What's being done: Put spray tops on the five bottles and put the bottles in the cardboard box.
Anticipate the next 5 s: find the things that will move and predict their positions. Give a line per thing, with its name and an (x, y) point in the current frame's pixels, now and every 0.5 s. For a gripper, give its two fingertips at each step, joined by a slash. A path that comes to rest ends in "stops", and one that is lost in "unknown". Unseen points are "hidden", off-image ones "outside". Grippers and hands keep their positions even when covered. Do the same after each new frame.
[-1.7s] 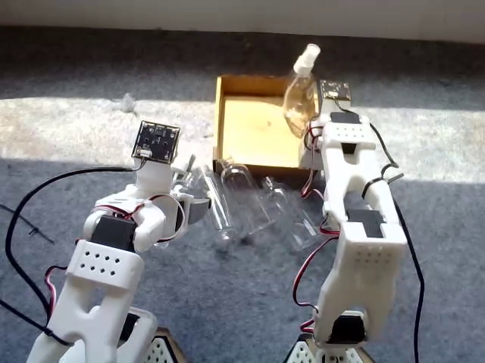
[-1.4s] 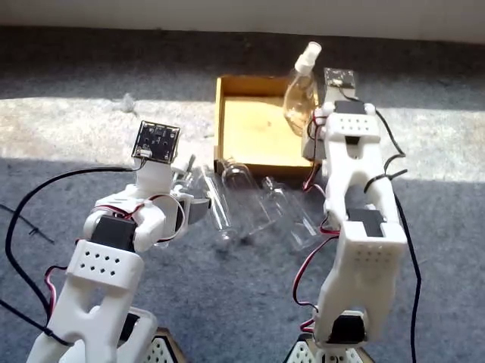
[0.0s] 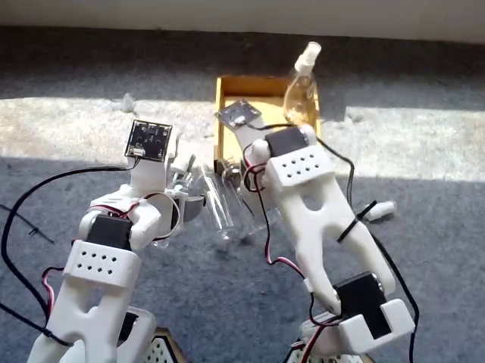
clear plastic bottle: hidden (292, 214) (291, 216) (287, 219) (288, 222) (290, 217) (293, 211) (296, 204) (296, 203) (291, 203) (266, 202)
left gripper: (152, 194)/(205, 200) (152, 194)/(205, 200) (152, 194)/(205, 200) (152, 194)/(205, 200) (152, 194)/(205, 200) (138, 173)/(190, 178) (122, 148)/(172, 149) (106, 122)/(154, 121) (120, 129)/(157, 127) (130, 128)/(154, 127) (135, 110)/(156, 111)
right gripper: (252, 189)/(292, 172) (260, 202)/(299, 186) (261, 208)/(301, 193) (263, 214)/(301, 199) (268, 216)/(301, 203) (271, 211)/(304, 200) (274, 206)/(308, 196) (277, 200)/(312, 191) (277, 199)/(313, 190) (272, 200)/(308, 190) (244, 200)/(280, 184)

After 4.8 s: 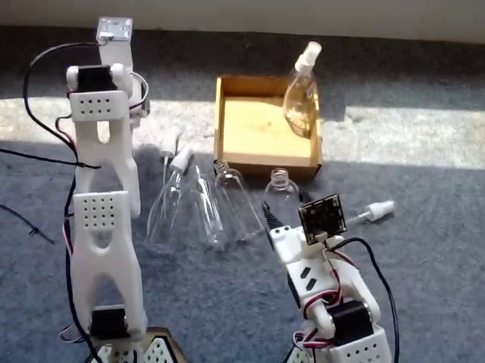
clear plastic bottle: (284, 204) (238, 198) (237, 202) (236, 205) (237, 204) (238, 203) (241, 201) (254, 192) (256, 190) stops
white spray top with tube: hidden (153, 125) (211, 115) (233, 103) (223, 94) (232, 102) (242, 125) (248, 149) (249, 162) (252, 162) (256, 157)
left gripper: (127, 113)/(142, 113) (148, 104)/(176, 107) (206, 88)/(237, 94) (227, 73)/(259, 79) (215, 65)/(247, 69) (224, 75)/(254, 80) (234, 104)/(262, 108) (238, 130)/(264, 136) (238, 142)/(265, 148) (237, 140)/(270, 152) (215, 122)/(256, 133)
right gripper: (264, 202)/(299, 191) (215, 198)/(252, 174) (213, 204)/(247, 179) (211, 207)/(245, 182) (213, 206)/(246, 181) (214, 205)/(248, 181) (217, 203)/(251, 178) (231, 194)/(267, 169) (235, 192)/(270, 168) (237, 189)/(274, 167) (238, 187)/(276, 167)

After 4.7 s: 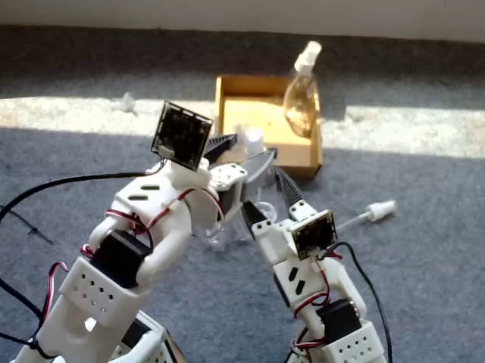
clear plastic bottle: (260, 190) (260, 190) (260, 191) (262, 191) (270, 183) (287, 160) (305, 136) (287, 152) (270, 168) (258, 177) (274, 155)
white spray top with tube: (256, 157) (256, 157) (256, 158) (258, 158) (269, 148) (292, 121) (315, 94) (301, 109) (286, 125) (280, 136) (301, 117)
left gripper: (236, 137)/(275, 151) (200, 113)/(243, 121) (208, 114)/(248, 124) (208, 109)/(247, 119) (183, 93)/(227, 100) (178, 134)/(224, 141) (173, 175)/(220, 182) (191, 182)/(236, 196) (210, 188)/(252, 210) (219, 190)/(261, 216) (219, 187)/(262, 213)
right gripper: (239, 188)/(276, 167) (238, 187)/(276, 166) (237, 186)/(275, 167) (238, 185)/(276, 167) (250, 174)/(288, 160) (268, 147)/(308, 137) (286, 119)/(327, 114) (270, 136)/(312, 132) (255, 154)/(296, 149) (245, 165)/(286, 160) (262, 141)/(306, 138)

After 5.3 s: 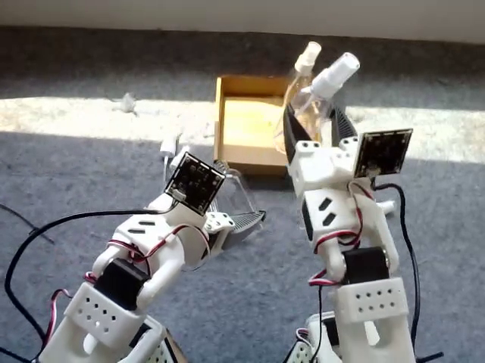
clear plastic bottle: (302, 123) (300, 94) (301, 106) (300, 116) (299, 119) (302, 119) (304, 121) (305, 122) (305, 125) stops
white spray top with tube: (328, 85) (308, 64) (308, 77) (308, 88) (306, 90) (310, 89) (315, 89) (319, 89) (320, 93) (317, 95) (314, 96)
left gripper: (222, 188)/(265, 215) (222, 198)/(261, 226) stops
right gripper: (288, 104)/(334, 104) (281, 82)/(321, 73) (283, 94)/(320, 88) (285, 105)/(319, 101) (284, 107)/(318, 103) (287, 106)/(322, 102) (290, 105)/(327, 101) (293, 103)/(332, 99) (293, 103)/(340, 100) (298, 103)/(347, 100) (304, 103)/(353, 100)

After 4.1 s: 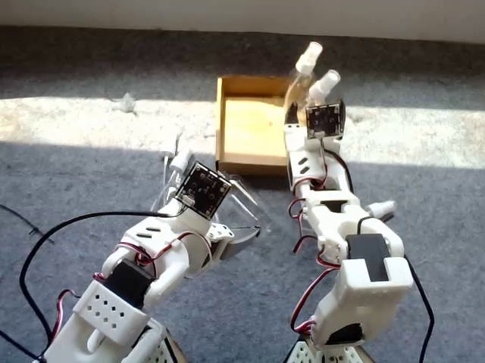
clear plastic bottle: (246, 205) (246, 205) (247, 205) (247, 205) (247, 205) (247, 205) (247, 205) (246, 207) (250, 215) (266, 228) (293, 239)
clear plastic bottle: (209, 206) (209, 206) (209, 206) (209, 206) (209, 206) (209, 206) (209, 206) (202, 206) (193, 208) (186, 209) (185, 209)
clear plastic bottle: (167, 212) (167, 212) (167, 212) (167, 212) (167, 212) (167, 212) (167, 212) (164, 214) (160, 216) (155, 216) (154, 216)
left gripper: (222, 200)/(260, 228) (222, 200)/(260, 228) (222, 200)/(259, 228) (199, 191)/(241, 213) (127, 160)/(181, 162) (111, 154)/(166, 150) stops
right gripper: (293, 104)/(342, 100) (299, 103)/(348, 100) (305, 103)/(355, 100) (288, 125)/(337, 119) (225, 181)/(267, 162) (212, 191)/(250, 168) (214, 195)/(250, 172) (216, 203)/(251, 181) (225, 215)/(258, 195) (241, 226)/(275, 209) (269, 234)/(304, 221)

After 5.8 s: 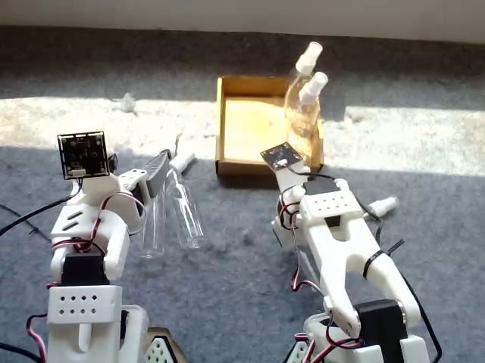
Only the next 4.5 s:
clear plastic bottle: (309, 248) (306, 250) (306, 250) (306, 250) (302, 250) (299, 248) (299, 248) (299, 248) (299, 250) (299, 253)
right gripper: (283, 246)/(318, 229) (280, 250)/(314, 231) (279, 249)/(314, 230) (278, 247)/(314, 228) (274, 248)/(309, 228) (273, 248)/(307, 228) (273, 248)/(307, 228) (273, 248)/(307, 228) (275, 251)/(308, 231) (277, 251)/(307, 234)

